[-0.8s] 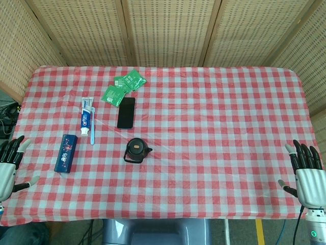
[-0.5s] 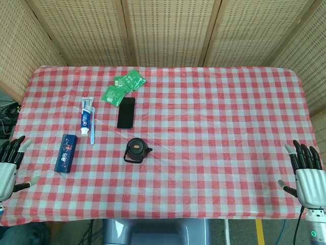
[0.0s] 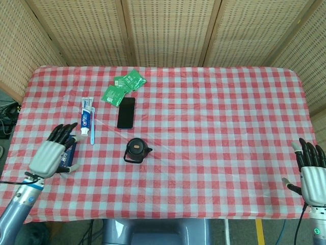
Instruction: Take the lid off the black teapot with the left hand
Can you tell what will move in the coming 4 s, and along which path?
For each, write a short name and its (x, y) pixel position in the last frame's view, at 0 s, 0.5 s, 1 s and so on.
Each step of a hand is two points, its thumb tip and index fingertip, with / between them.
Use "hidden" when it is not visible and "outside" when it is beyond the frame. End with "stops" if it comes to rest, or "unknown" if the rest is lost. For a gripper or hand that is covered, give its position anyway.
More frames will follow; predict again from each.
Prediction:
black teapot lid: (136, 146) (136, 146) (136, 146) (136, 146) (136, 146) (136, 143) (124, 137) (112, 140) (108, 144)
left robot hand: (79, 165)/(83, 138) (119, 150)/(126, 135) (128, 151)/(134, 139) (136, 151)/(140, 142) (137, 150)/(138, 145) (136, 146)/(138, 141) (124, 141)/(125, 135) (113, 143)/(114, 138) (110, 147)/(110, 142)
right robot hand: (283, 179)/(293, 143) (290, 177)/(303, 140) (291, 176)/(303, 140) (291, 176)/(304, 139) (291, 176)/(304, 140) (291, 176)/(304, 140) (289, 177)/(302, 140) stops

